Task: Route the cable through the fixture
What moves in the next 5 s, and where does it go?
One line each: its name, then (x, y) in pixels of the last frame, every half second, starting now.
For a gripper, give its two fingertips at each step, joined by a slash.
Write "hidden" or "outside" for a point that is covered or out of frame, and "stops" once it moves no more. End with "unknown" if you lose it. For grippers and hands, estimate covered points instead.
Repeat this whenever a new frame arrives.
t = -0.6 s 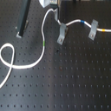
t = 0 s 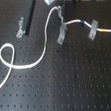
white cable: (45, 44) (47, 44) (48, 44) (47, 43) (47, 43) (46, 44) (46, 44) (46, 44) (44, 45) (43, 45) (43, 45)
robot gripper: (60, 17)/(62, 17) (61, 17)/(63, 16) (63, 16)/(65, 16) (59, 17)/(61, 17) (61, 19)/(63, 18) (60, 20)/(62, 20) (61, 23)/(63, 22) (63, 25)/(65, 24) (59, 24)/(61, 23) (55, 23)/(57, 22) (56, 23)/(58, 22)

